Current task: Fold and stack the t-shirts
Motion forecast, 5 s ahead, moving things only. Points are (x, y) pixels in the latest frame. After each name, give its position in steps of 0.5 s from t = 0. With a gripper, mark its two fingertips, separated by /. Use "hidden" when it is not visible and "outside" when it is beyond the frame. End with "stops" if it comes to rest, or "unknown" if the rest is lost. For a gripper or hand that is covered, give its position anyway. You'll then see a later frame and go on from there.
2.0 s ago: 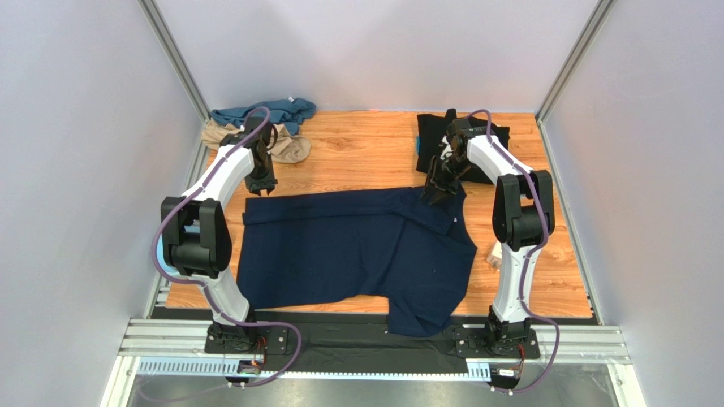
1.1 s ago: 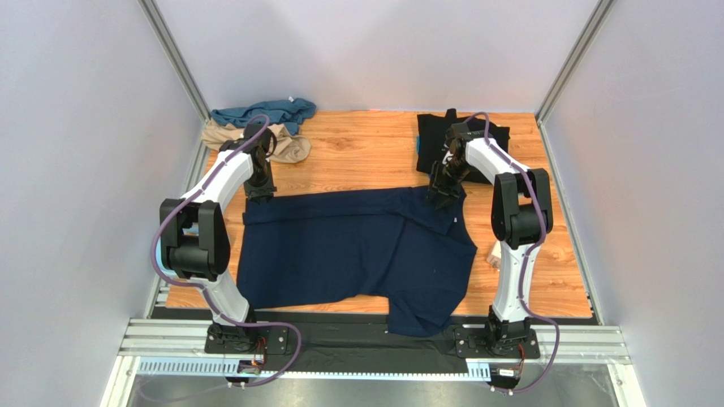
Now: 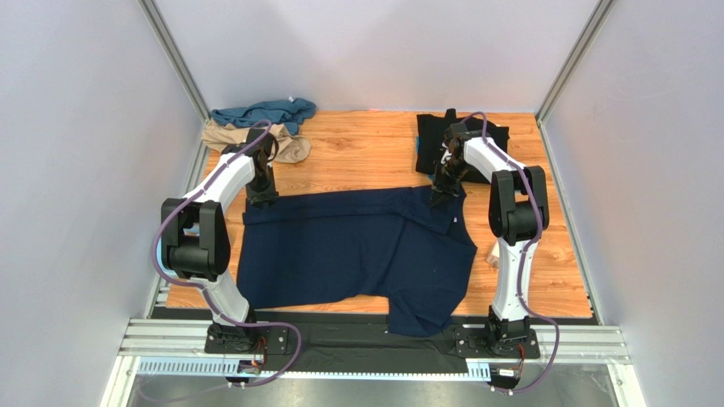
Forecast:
robot's left gripper: (264, 208)/(268, 207) (265, 206)/(269, 205) (266, 195)/(270, 194) (269, 200)/(274, 199) (279, 207)/(283, 206) (279, 223)/(281, 223) (269, 231)/(271, 231) (274, 204)/(278, 203) (276, 214)/(276, 214) (267, 212)/(267, 212) (270, 196)/(270, 196)
robot's right gripper: (430, 205)/(430, 205) (424, 202)/(424, 202) (416, 249)/(419, 250) (418, 215)/(424, 216) (425, 205)/(428, 205) (427, 207)/(427, 207) (431, 206)/(433, 207) (445, 200)/(447, 200) (448, 206)/(448, 206) (452, 207)/(452, 207) (454, 198)/(454, 198)

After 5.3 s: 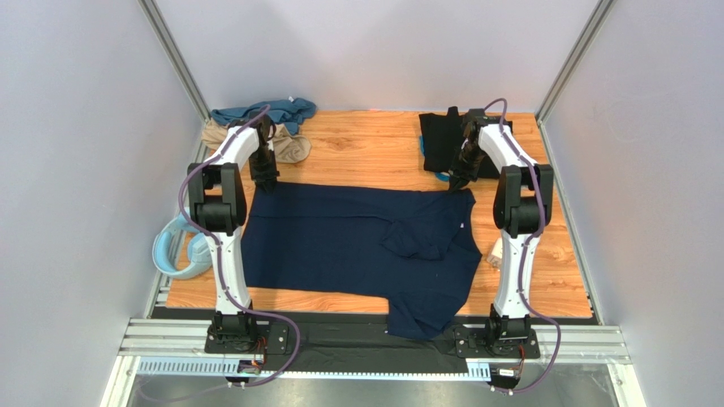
robot's left gripper: (269, 192)/(273, 191) (302, 193)/(308, 192) (298, 218)/(303, 218) (298, 218)/(303, 218) (301, 225)/(305, 224) (301, 228)/(305, 228) (306, 230)/(310, 229) (307, 232)/(311, 231) (307, 232)/(311, 232) (306, 231)/(309, 231) (288, 240)/(294, 239)
robot's right gripper: (451, 190)/(452, 190) (435, 219)/(440, 221) (441, 288)/(450, 289) (446, 305)/(459, 308) (442, 316)/(456, 320) (436, 312)/(449, 316) (437, 318)/(451, 322) (437, 322)/(444, 324) (439, 320)/(439, 320) (426, 284)/(426, 284) (425, 259)/(425, 259)

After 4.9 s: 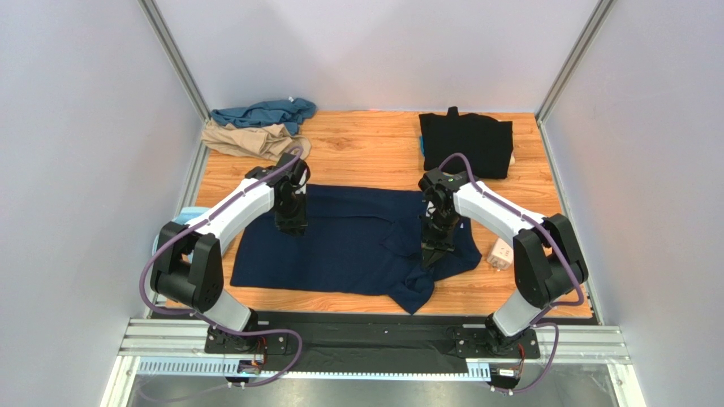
navy blue t-shirt: (358, 240) (356, 237) (355, 235) (354, 230) stops
robot's left gripper: (297, 234)/(302, 234) (252, 254)/(260, 251) (247, 264)/(255, 261) (247, 271)/(254, 267) (248, 273)/(256, 270) (252, 275)/(258, 273) (259, 278)/(259, 278) (256, 262)/(256, 262) (259, 246)/(259, 246) (254, 265)/(263, 262) (256, 274)/(265, 272)
robot's right gripper: (424, 266)/(424, 266) (428, 254)/(428, 254) (430, 244)/(430, 244) (429, 224)/(429, 224) (430, 209)/(430, 209) (430, 203)/(430, 203) (429, 204)/(429, 204) stops

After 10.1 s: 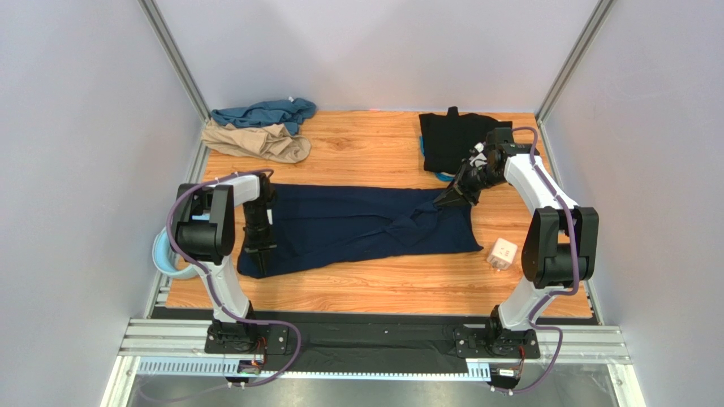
robot's left gripper: (263, 272)/(263, 272) (266, 262)/(266, 262) (266, 250)/(266, 250) (258, 244)/(258, 244) (258, 226)/(258, 226) (262, 220)/(262, 220) (267, 216)/(267, 216) (267, 217)/(268, 217) (256, 194)/(259, 194) (308, 218)/(310, 218) (310, 220)/(311, 220)
robot's right gripper: (436, 203)/(436, 203) (445, 202)/(445, 202) (449, 224)/(449, 224) (455, 218)/(455, 218) (452, 208)/(452, 208) (453, 208)/(453, 208) (454, 209)/(454, 209) (456, 210)/(457, 211) (455, 204)/(460, 208) (421, 226)/(429, 228) (419, 232)/(429, 233)

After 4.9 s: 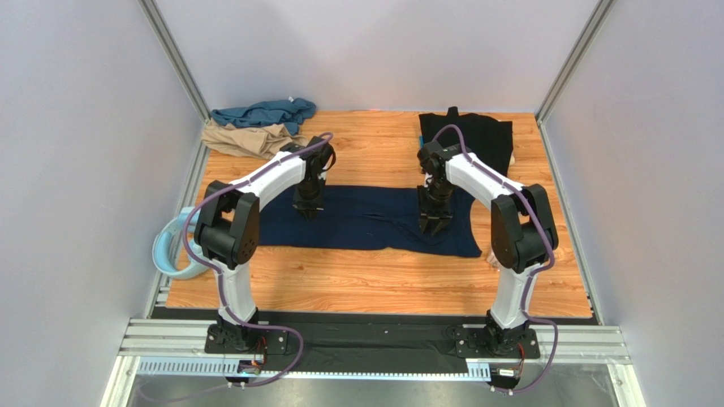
robot's left gripper: (310, 219)/(311, 219) (309, 221)/(311, 222) (307, 227)/(308, 227) (307, 228)/(308, 228) stops
robot's right gripper: (422, 233)/(432, 233) (417, 237)/(428, 237) (422, 230)/(422, 230) (417, 203)/(417, 203) (408, 195)/(412, 195) (420, 220)/(430, 219) (424, 217)/(435, 216) (424, 224)/(435, 223) (429, 223)/(431, 223) (433, 215)/(433, 215) (432, 222)/(442, 220)

